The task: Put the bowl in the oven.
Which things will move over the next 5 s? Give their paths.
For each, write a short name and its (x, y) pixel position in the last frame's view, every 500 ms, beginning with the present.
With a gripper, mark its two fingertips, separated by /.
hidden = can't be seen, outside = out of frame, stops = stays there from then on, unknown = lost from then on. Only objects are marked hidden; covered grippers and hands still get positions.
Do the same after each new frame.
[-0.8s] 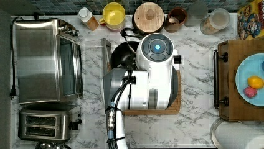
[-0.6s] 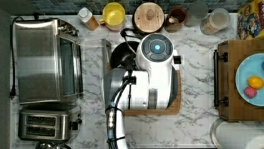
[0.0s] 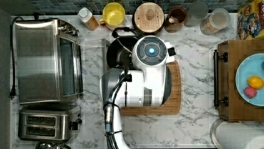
black bowl: (124, 53) (111, 56) hidden hidden hidden (78, 65) (77, 63) (76, 63) (74, 63) (73, 62) (71, 62)
gripper: (142, 65)/(139, 63) (125, 64)/(121, 63) (112, 69)/(109, 69) (108, 69)/(104, 70) (102, 66)/(98, 66) (91, 70)/(88, 70) (88, 67)/(84, 67) (82, 66)/(79, 65) (77, 68)/(74, 67) (77, 68)/(74, 67) (76, 70)/(70, 68)

